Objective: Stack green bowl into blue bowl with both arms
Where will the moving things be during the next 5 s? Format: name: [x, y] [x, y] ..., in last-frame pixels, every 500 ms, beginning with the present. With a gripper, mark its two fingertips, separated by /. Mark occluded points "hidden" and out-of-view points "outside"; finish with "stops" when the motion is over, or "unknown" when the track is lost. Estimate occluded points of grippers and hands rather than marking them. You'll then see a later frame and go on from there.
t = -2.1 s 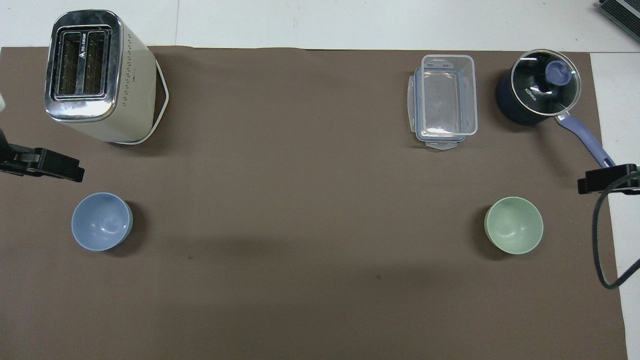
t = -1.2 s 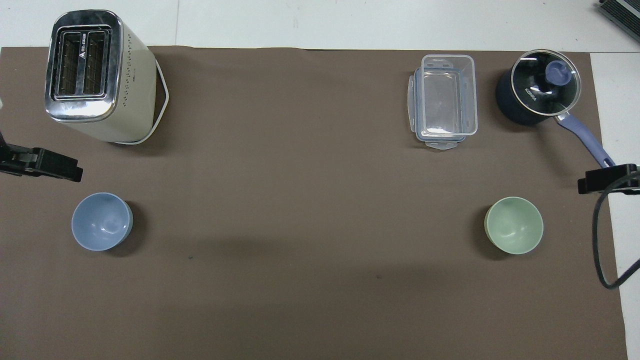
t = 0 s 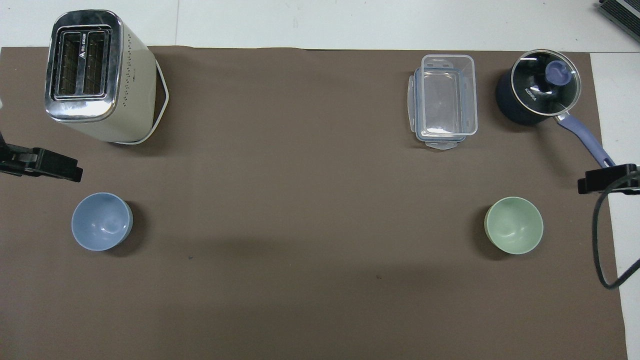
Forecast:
robot's left gripper: [76, 174]/[21, 169] [76, 174]/[21, 169] [76, 174]/[21, 169] [76, 174]/[21, 169] [76, 174]/[21, 169] [76, 174]/[21, 169] [76, 174]/[21, 169] [76, 174]/[21, 169] [75, 174]/[21, 169] [74, 175]/[19, 170] [62, 176]/[8, 172]

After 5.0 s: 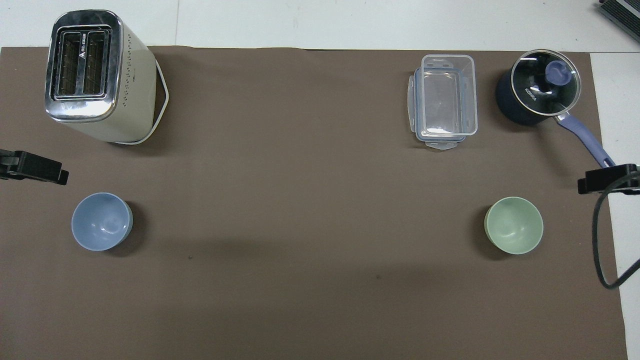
blue bowl: [102, 222] [102, 222] [102, 222] [102, 222] [102, 222] [102, 222] [102, 222] [102, 222] [101, 218] [106, 214] [120, 215]
robot's left gripper: [61, 177]/[7, 173] [56, 185]/[6, 180] [40, 194]/outside [38, 199]/[0, 196] [52, 207]/[20, 205] [70, 206]/[41, 205] [83, 209]/[59, 209] [86, 212]/[68, 212] [79, 212]/[78, 212] [76, 208]/[75, 208] [95, 210]/[93, 210]

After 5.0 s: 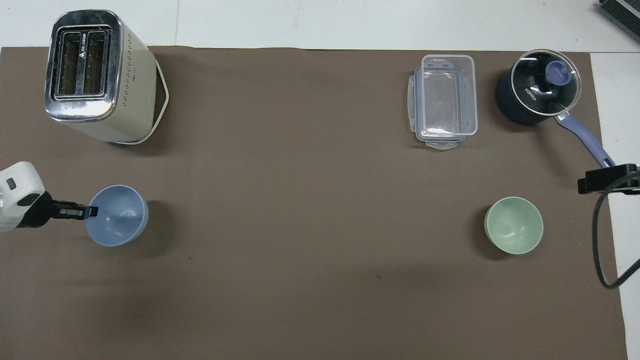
blue bowl: [117, 215] [171, 209] [244, 209] [293, 219] [306, 222] stops
robot's left gripper: [92, 209]/[91, 209] [144, 204]/[143, 204] [220, 206]/[219, 206] [271, 219]/[269, 219] [280, 220]/[279, 220] [277, 219]/[276, 219] [280, 217]/[272, 217] [287, 211]/[264, 211] [246, 190]/[206, 189] [162, 162]/[115, 157] [100, 151]/[48, 146]

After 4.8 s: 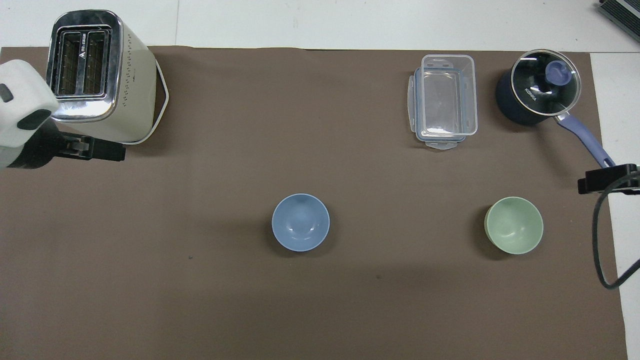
robot's left gripper: [121, 152]/[71, 147] [80, 154]/[27, 148] [80, 157]/[27, 151] [82, 166]/[28, 159] stops
robot's right gripper: outside/[583, 186] outside/[583, 186] outside/[583, 186] outside/[583, 186] outside/[583, 186] outside/[583, 186] outside/[583, 186] outside/[583, 186] outside/[583, 186] [608, 173]/[555, 177] [570, 189]/[530, 194]

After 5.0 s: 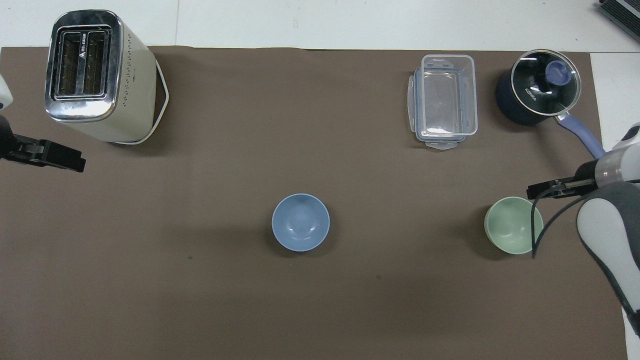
green bowl: [514, 225] [514, 225] [514, 225] [507, 217] [502, 200] [448, 186] [361, 192] [312, 197] [303, 200] [302, 202] [298, 209]
robot's right gripper: [571, 188]/[530, 193] [562, 203]/[524, 206] [546, 210]/[513, 212] [535, 212]/[525, 213] [538, 198]/[537, 199] [483, 176]/[481, 177] [393, 186]/[391, 186] [340, 196]/[338, 196] [335, 200]/[333, 200] [335, 200]/[333, 200] [326, 204]/[324, 205]

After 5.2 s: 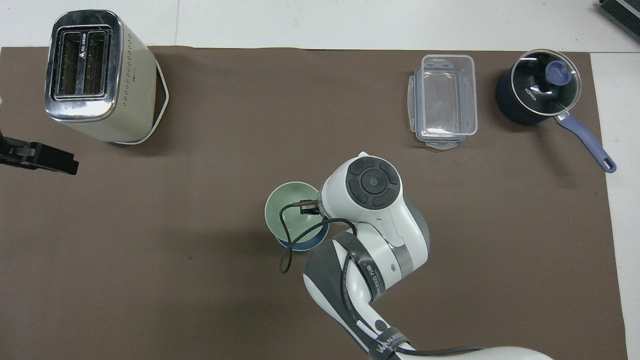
robot's right gripper: [325, 209]/[324, 209] [328, 215]/[326, 215] [329, 217]/[328, 217] [334, 218]/[325, 219] [366, 193]/[331, 193] [467, 155]/[423, 146] [564, 167]/[513, 156] [632, 170]/[573, 161] [633, 183]/[573, 175] stops

